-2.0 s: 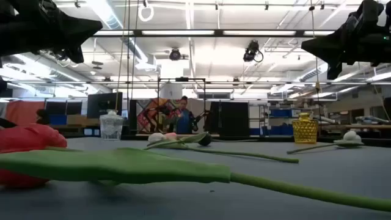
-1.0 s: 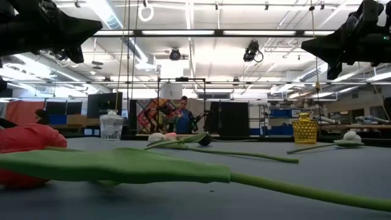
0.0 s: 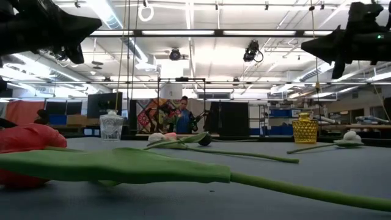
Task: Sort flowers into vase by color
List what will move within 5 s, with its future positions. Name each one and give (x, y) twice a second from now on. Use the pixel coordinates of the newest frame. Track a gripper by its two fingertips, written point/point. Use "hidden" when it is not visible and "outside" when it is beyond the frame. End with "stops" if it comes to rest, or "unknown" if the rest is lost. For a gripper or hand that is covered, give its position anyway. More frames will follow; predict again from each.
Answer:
robot's left gripper: (101, 22)/(101, 21) (102, 25)/(102, 24) (109, 72)/(109, 70) (107, 84)/(109, 77) (108, 97)/(112, 86) (99, 109)/(105, 97) (71, 118)/(82, 112) (52, 111)/(72, 106) (36, 119)/(61, 115) (22, 134)/(52, 132) (26, 148)/(58, 145)
robot's right gripper: (301, 47)/(301, 48) (317, 40)/(317, 42) (303, 57)/(303, 58) (285, 74)/(285, 75) (241, 77)/(249, 86) (303, 112)/(321, 116) (332, 113)/(351, 114) (306, 116)/(320, 118) (284, 115)/(296, 118) stops

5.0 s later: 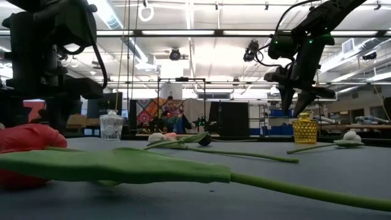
white tulip: (335, 143) (335, 143) (335, 143) (335, 143) (335, 143) (335, 143) (335, 143) (315, 127) (290, 107) (251, 76) (218, 32)
robot's left gripper: (26, 148)/(58, 145) (31, 149)/(62, 144) (24, 149)/(57, 145) (29, 150)/(62, 145) (25, 148)/(59, 143) (52, 112)/(79, 100) (119, 79)/(132, 63) (123, 69)/(134, 52) (139, 42)/(143, 24) (149, 27)/(150, 8) (158, 12)/outside
robot's right gripper: (283, 115)/(294, 118) (282, 114)/(292, 118) (280, 113)/(291, 117) (280, 112)/(290, 116) (279, 101)/(289, 107) (317, 120)/(332, 122) (335, 130)/(354, 130) (328, 149)/(346, 151) (332, 148)/(334, 148) (249, 82)/(249, 82) (213, 30)/(214, 31)

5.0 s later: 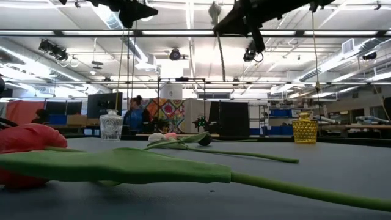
white tulip: (218, 32) (218, 24) (234, 21) (260, 23) (288, 34) (294, 55) (294, 68) (287, 83) (284, 86) stops
robot's left gripper: (158, 12)/outside (160, 3)/outside (164, 5)/outside stops
robot's right gripper: (213, 30)/(214, 31) (214, 4)/(214, 5) outside (258, 11)/(259, 11) (291, 32)/(291, 32) (294, 54)/(294, 54) (294, 66)/(294, 66) (289, 88)/(295, 88) (287, 91)/(294, 94) (265, 88)/(272, 93) (235, 111)/(242, 117)

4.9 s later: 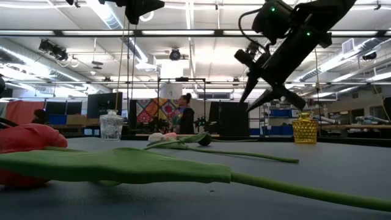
black tulip: (186, 141) (186, 141) (186, 141) (186, 141) (186, 141) (183, 141) (186, 141) (201, 130) (232, 103) (262, 75) (291, 50)
robot's right gripper: (238, 106)/(246, 112) (200, 116)/(209, 123) (182, 129)/(199, 142) (180, 136)/(193, 146) (181, 138)/(190, 145) (174, 143)/(184, 151) (176, 145)/(180, 149) (189, 133)/(191, 134) (221, 100)/(223, 101) (260, 78)/(261, 78) (286, 44)/(287, 44)

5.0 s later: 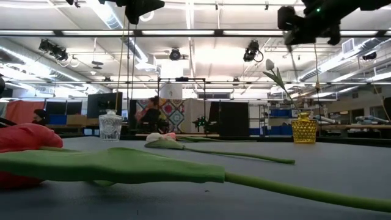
black tulip: (291, 50) (294, 45) (295, 57) (298, 69) (302, 80) (304, 89) stops
robot's right gripper: (286, 44)/(287, 44) (289, 40)/(290, 40) (290, 53)/(291, 53) (290, 69)/(291, 69) (289, 88)/(295, 90) (298, 108)/(305, 112) (293, 106)/(301, 111) (279, 104)/(286, 108) outside outside outside

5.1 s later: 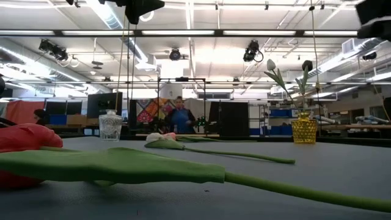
red tulip: (130, 166) (130, 166) (130, 166) (129, 166) (125, 165) (115, 162) stops
flower with long green stem: hidden hidden hidden hidden hidden (378, 181) hidden hidden hidden (298, 24) (336, 49)
robot's right gripper: outside outside outside outside outside outside outside outside outside outside (373, 39)/(375, 43)

